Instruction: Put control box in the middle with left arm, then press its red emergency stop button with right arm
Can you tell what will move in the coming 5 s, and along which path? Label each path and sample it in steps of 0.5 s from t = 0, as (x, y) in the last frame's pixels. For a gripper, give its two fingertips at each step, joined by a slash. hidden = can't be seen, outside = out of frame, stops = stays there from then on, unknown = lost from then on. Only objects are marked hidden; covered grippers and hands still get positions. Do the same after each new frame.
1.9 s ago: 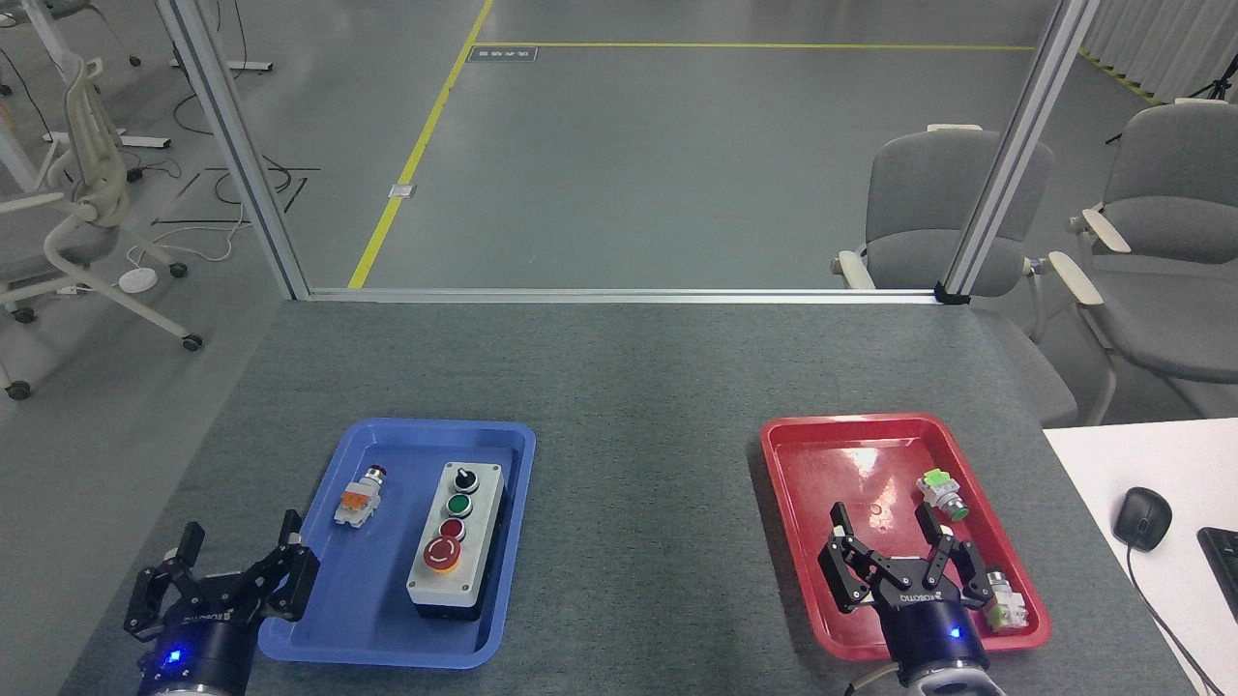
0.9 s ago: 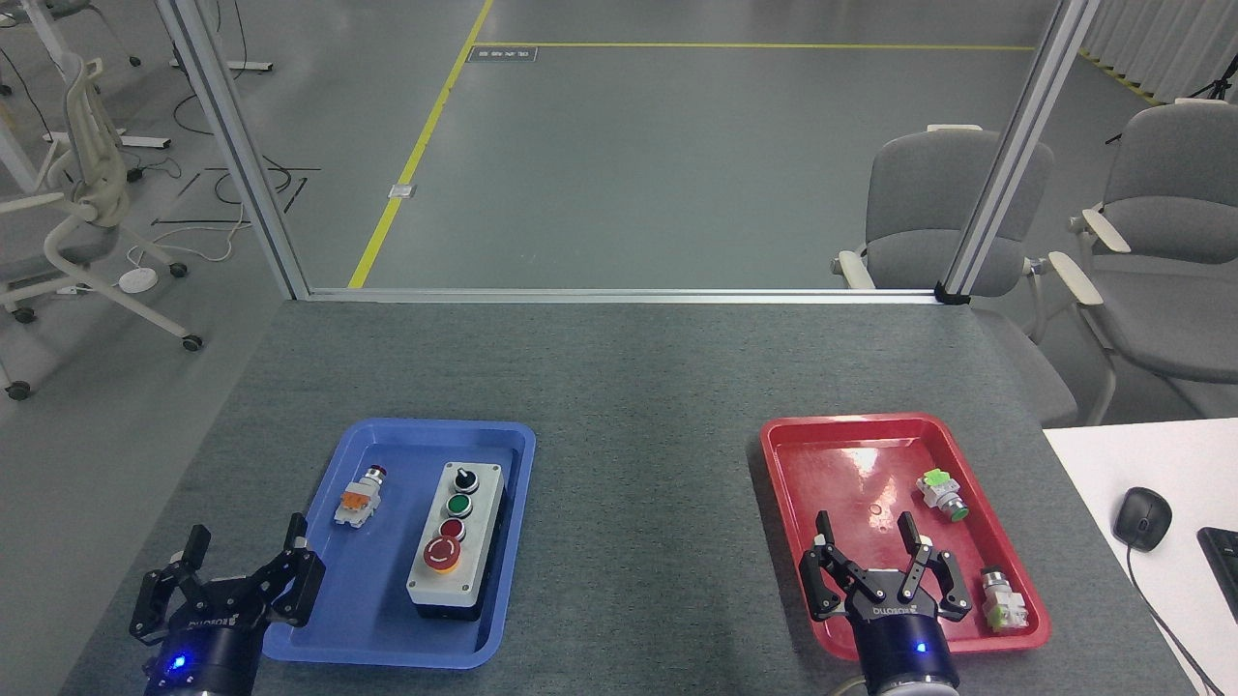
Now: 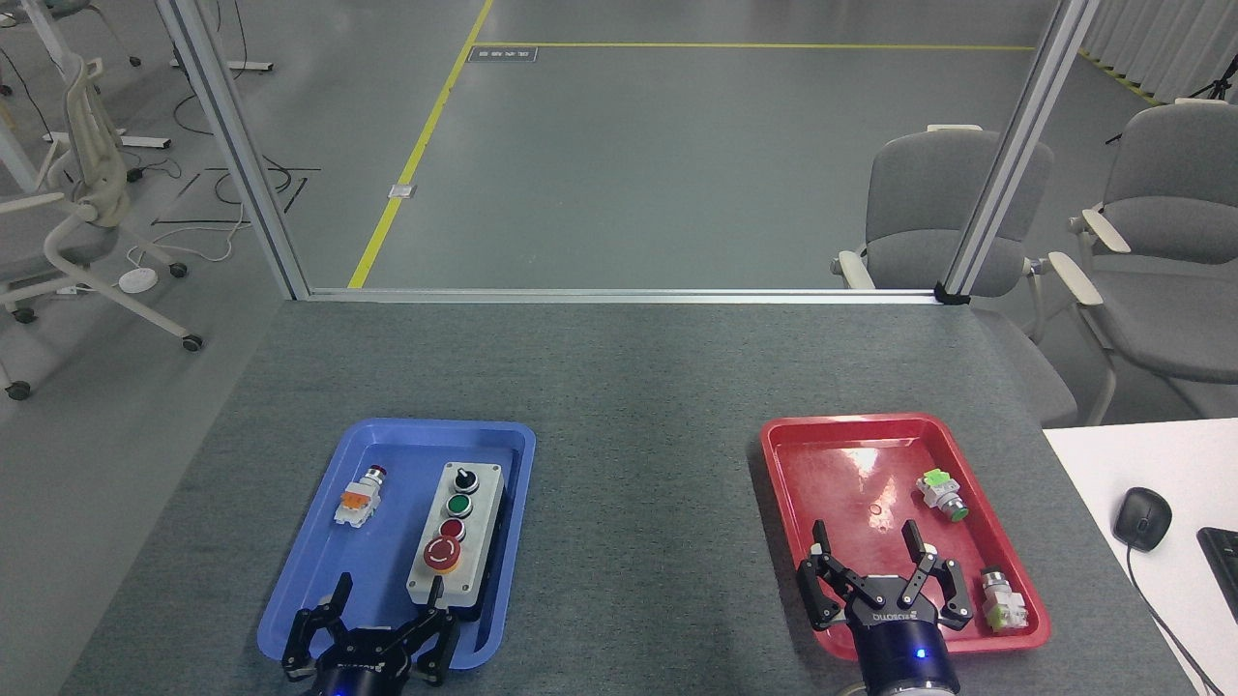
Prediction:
robot's left gripper: (349, 575)/(433, 576) (356, 583)/(439, 583) (386, 578)/(468, 580) (416, 570)/(494, 574) (418, 574)/(494, 578) (400, 576)/(479, 579) (389, 573)/(470, 575) (397, 579)/(477, 581) (394, 569)/(473, 571) (366, 566)/(446, 568) (379, 577)/(457, 579)

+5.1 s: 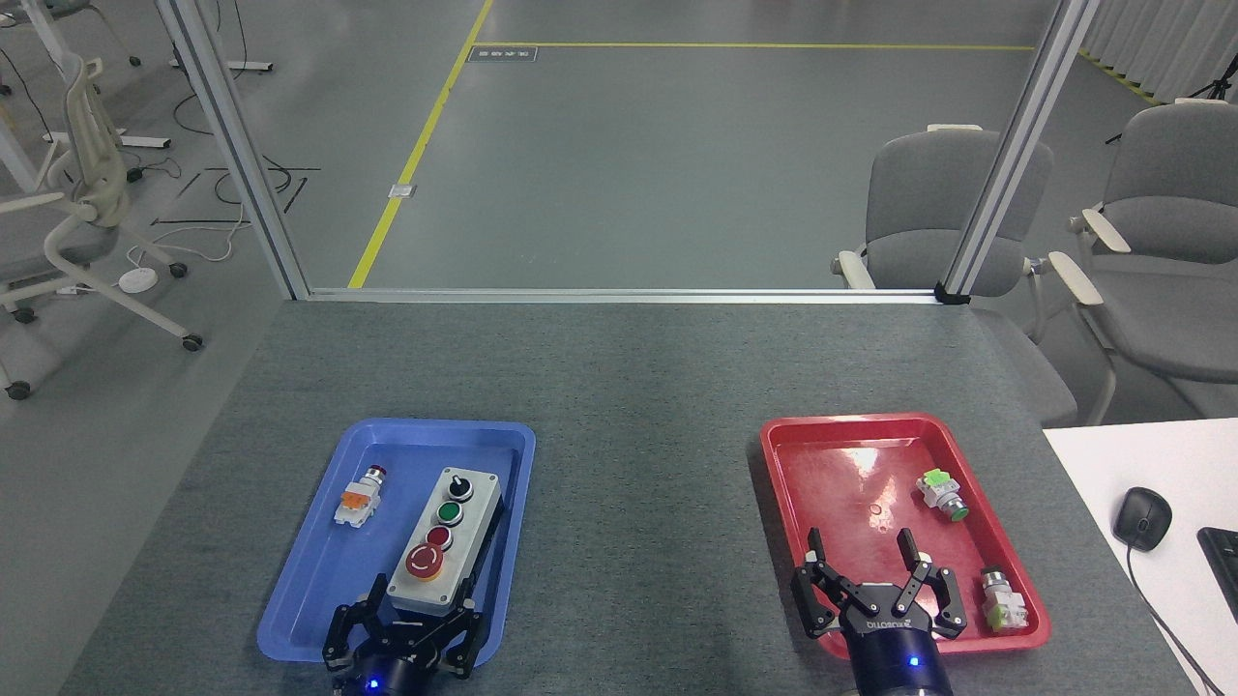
grey control box with buttons: (447, 545) (446, 545) (441, 531) (482, 488) (576, 488) (644, 523) (671, 533) (673, 532) (679, 537) (681, 544) (674, 548)
robot's left gripper: (381, 576)/(459, 578) (403, 556)/(453, 558) (431, 550)/(431, 550) (458, 505)/(458, 505) (579, 504)/(579, 504) (652, 538)/(652, 538) (652, 541)/(664, 547) (637, 530)/(673, 548) (643, 538)/(692, 564) (633, 537)/(696, 571) (629, 547)/(698, 582)

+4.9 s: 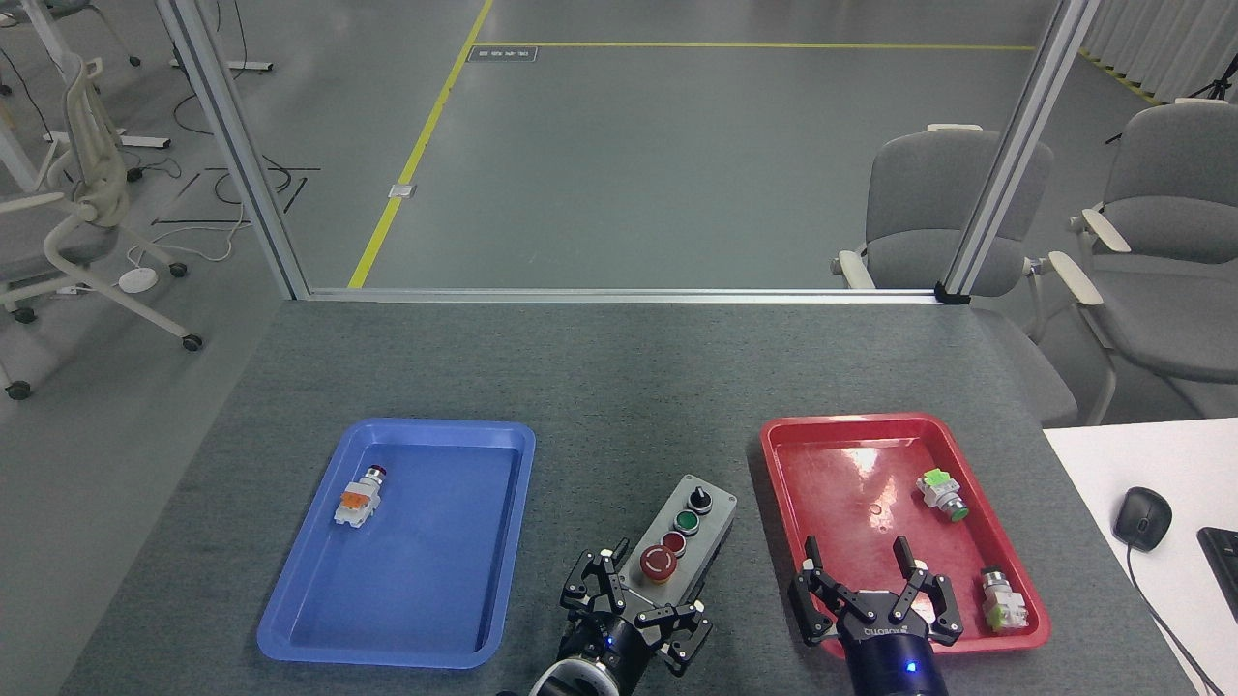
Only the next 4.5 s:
robot's left gripper: (628, 540)/(696, 575) (585, 559)/(655, 594) (447, 532)/(519, 559) (258, 487)/(338, 486) (235, 480)/(318, 480) (236, 479)/(320, 480) (235, 478)/(319, 479) (236, 479)/(320, 480) (238, 484)/(321, 483) (251, 498)/(332, 493)
robot's right gripper: (890, 535)/(812, 536) (810, 530)/(788, 534) (756, 533)/(753, 533) (690, 526)/(690, 526) (644, 526)/(644, 526) (626, 544)/(626, 544) (625, 524)/(625, 524) (766, 485)/(688, 500) (911, 535)/(831, 526) (925, 537)/(844, 527)

